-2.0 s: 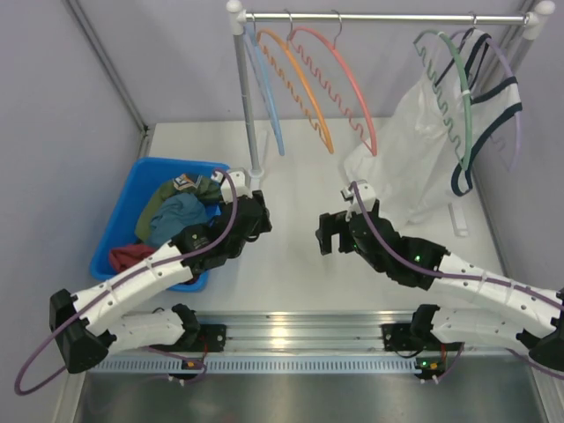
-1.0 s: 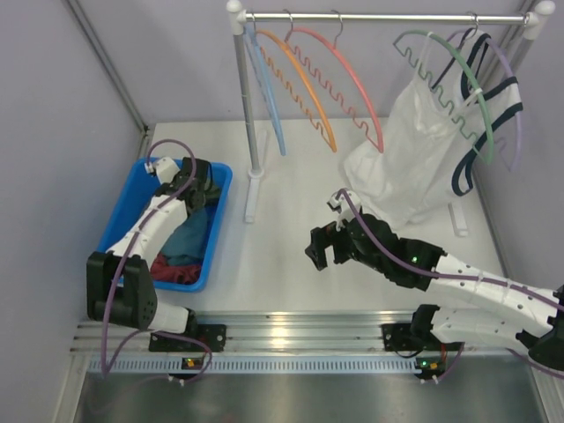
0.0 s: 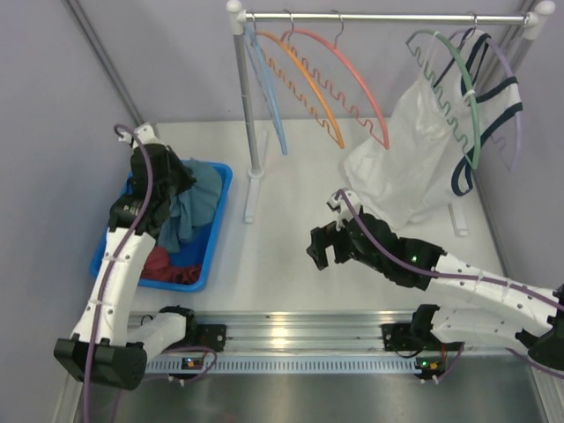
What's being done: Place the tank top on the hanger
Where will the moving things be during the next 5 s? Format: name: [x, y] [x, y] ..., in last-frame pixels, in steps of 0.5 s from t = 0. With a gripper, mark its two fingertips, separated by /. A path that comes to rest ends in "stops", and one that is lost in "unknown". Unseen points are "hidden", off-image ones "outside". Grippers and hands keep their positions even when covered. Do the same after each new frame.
teal tank top: [189, 201] [227, 159] [303, 232] [318, 276] [313, 282] [312, 282] [316, 284] [320, 285] [320, 269] [309, 236] [311, 252]
robot's left gripper: [189, 171]/[189, 171] [213, 135]/[213, 135] [298, 208]/[298, 208] [306, 302]/[306, 302] [301, 280]/[313, 286] [284, 247]/[297, 247] [292, 246]/[304, 245] [307, 250]/[316, 249] [303, 234]/[303, 234] [264, 187]/[264, 187] [271, 258]/[280, 257]
robot's right gripper: [308, 249]/[336, 233] [311, 235]/[340, 219] [334, 228]/[367, 215] [342, 238]/[376, 230] [347, 240]/[375, 241] [332, 238]/[353, 239] [347, 238]/[348, 238] [363, 253]/[363, 253] [366, 232]/[366, 232] [364, 185]/[365, 185] [359, 271]/[363, 271]

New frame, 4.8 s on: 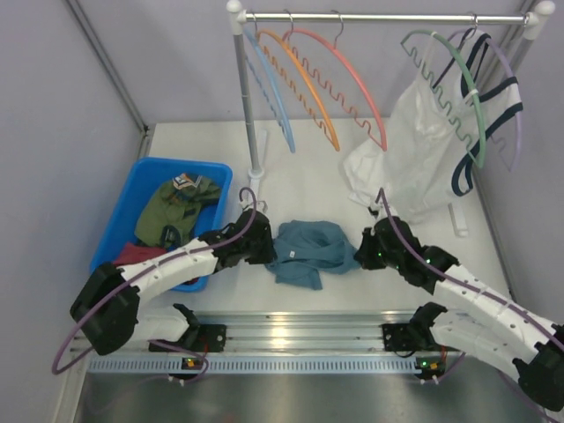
teal tank top: [311, 251] [311, 253] [311, 254] [312, 253] [311, 251] [308, 246] [309, 228] [313, 199] [316, 232] [317, 242] [319, 245]
robot's left gripper: [271, 255]/[275, 255] [260, 252]/[271, 250] [249, 257]/[260, 253] [257, 258]/[267, 255] [258, 253]/[264, 251] [257, 247]/[257, 247] [251, 196]/[251, 196] [241, 133]/[241, 133] [265, 212]/[265, 212] [283, 253]/[285, 253] [279, 246]/[288, 247]
robot's right gripper: [356, 255]/[356, 255] [350, 265]/[365, 264] [343, 258]/[356, 257] [351, 252]/[352, 252] [355, 249]/[356, 249] [359, 228]/[360, 228] [367, 195]/[368, 195] [382, 124]/[383, 124] [364, 210]/[365, 209] [351, 255]/[354, 255] [342, 245]/[361, 243]

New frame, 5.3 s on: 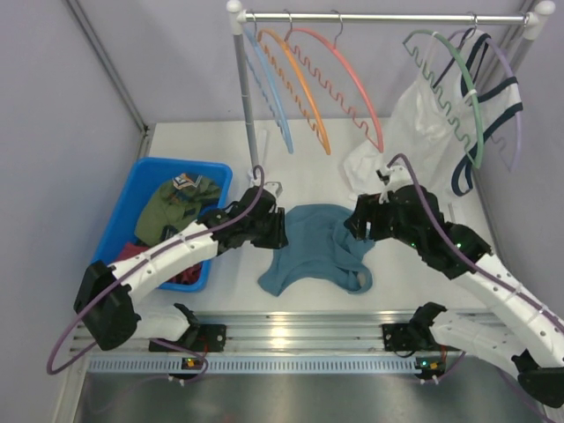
pink hanger: [340, 82] [340, 82] [340, 82] [340, 82] [340, 82] [340, 82] [342, 82] [346, 79] [349, 77] [353, 77] [356, 80]
robot's right gripper: [346, 222]/[366, 218] [365, 134]/[391, 127] [348, 87]/[372, 77] [343, 93]/[359, 85] [342, 95]/[357, 88] [343, 97]/[356, 90] [348, 95]/[351, 94] [351, 93]/[355, 91] [355, 90]/[358, 88] [358, 87]/[361, 86] [361, 92]/[364, 91]

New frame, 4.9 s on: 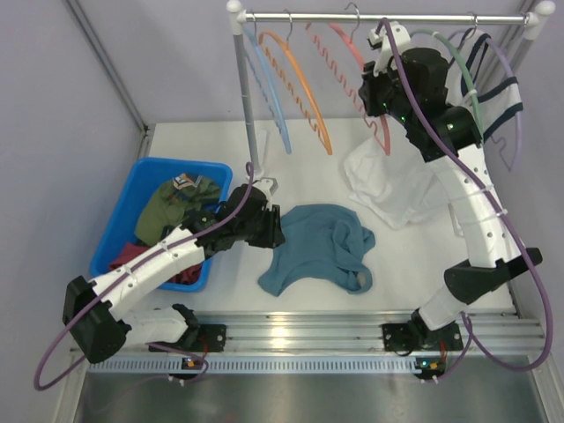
pink hanger: [354, 79] [366, 94] [374, 144] [376, 221] [377, 231] [374, 236] [364, 248] [353, 260] [347, 264] [337, 261] [330, 251]
robot's left gripper: [275, 239]/[284, 240] [275, 239]/[284, 241] [266, 259]/[275, 260] [272, 282]/[281, 284] [279, 276]/[289, 280] [276, 276]/[276, 276] [268, 256]/[268, 256] [269, 254]/[269, 254] [270, 250]/[270, 250] [268, 248]/[268, 248] [271, 235]/[271, 235]
robot's right gripper: [360, 91]/[363, 90] [372, 93]/[376, 92] [386, 160]/[389, 159] [385, 229]/[388, 228] [387, 237]/[390, 236] [384, 242]/[387, 241] [376, 254]/[378, 253] [369, 267]/[371, 265] [363, 272]/[365, 270] [350, 266]/[352, 264] [347, 257]/[349, 255]

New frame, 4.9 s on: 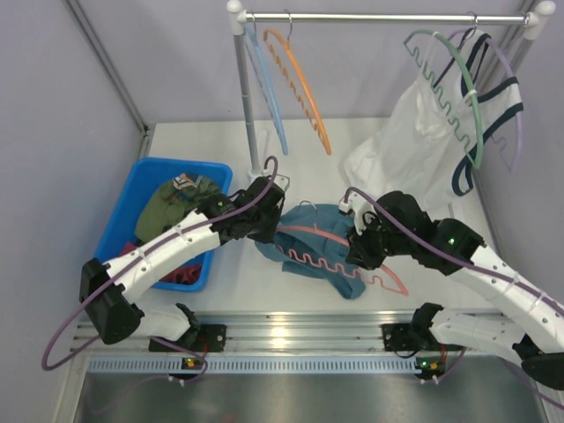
teal tank top: [316, 246] [311, 243] [308, 247] [302, 249] [300, 252] stops
pink hanger: [331, 252] [324, 242] [316, 247] [307, 249] [301, 252] [298, 251] [295, 249] [295, 249] [295, 251] [294, 250] [297, 246]
robot's left gripper: [271, 236]/[271, 236] [271, 223]/[271, 223] [275, 224]/[275, 224] [270, 215]/[270, 215] [271, 217]/[280, 220] [260, 219]/[273, 224] [274, 219]/[286, 226] [286, 218]/[298, 225] [296, 221]/[297, 222] stops
robot's right gripper: [346, 259]/[348, 256] [344, 251]/[345, 249] [332, 256]/[334, 253] [322, 259]/[324, 256] [318, 263]/[319, 260] [315, 261]/[316, 259] [313, 260]/[314, 258] [311, 260]/[313, 257] [311, 260]/[312, 258] [310, 260]/[314, 254] [315, 245]/[331, 233]

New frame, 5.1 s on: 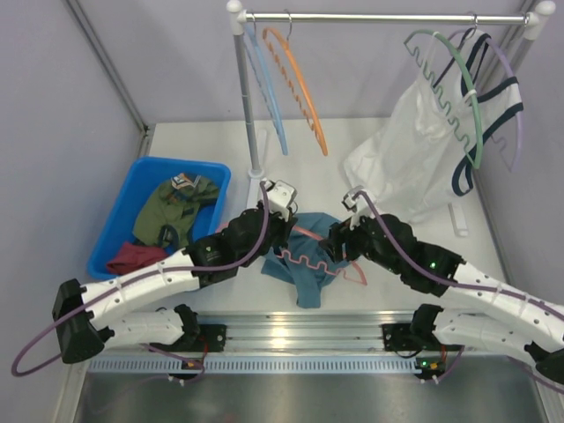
pink hanger: [297, 246] [291, 233] [290, 230] [288, 229] [288, 229] [288, 229] [285, 226] [284, 228] [281, 229] [279, 230] [276, 231]
robot's left gripper: [295, 217]/[295, 217] [296, 205]/[296, 205] [296, 202]/[296, 202] [294, 202]/[294, 202] [294, 202]/[294, 202] [294, 202]/[294, 202] [291, 198]/[291, 198] [288, 199]/[288, 199] [286, 200]/[286, 200] stops
robot's right gripper: [320, 241]/[338, 229] [328, 254]/[339, 246] [301, 297]/[309, 291] [296, 301]/[310, 294] [308, 296]/[311, 295] [329, 287]/[329, 287] [343, 277]/[343, 277] [351, 273]/[351, 273] [356, 273]/[356, 273] [359, 272]/[360, 272] [360, 258]/[360, 257]

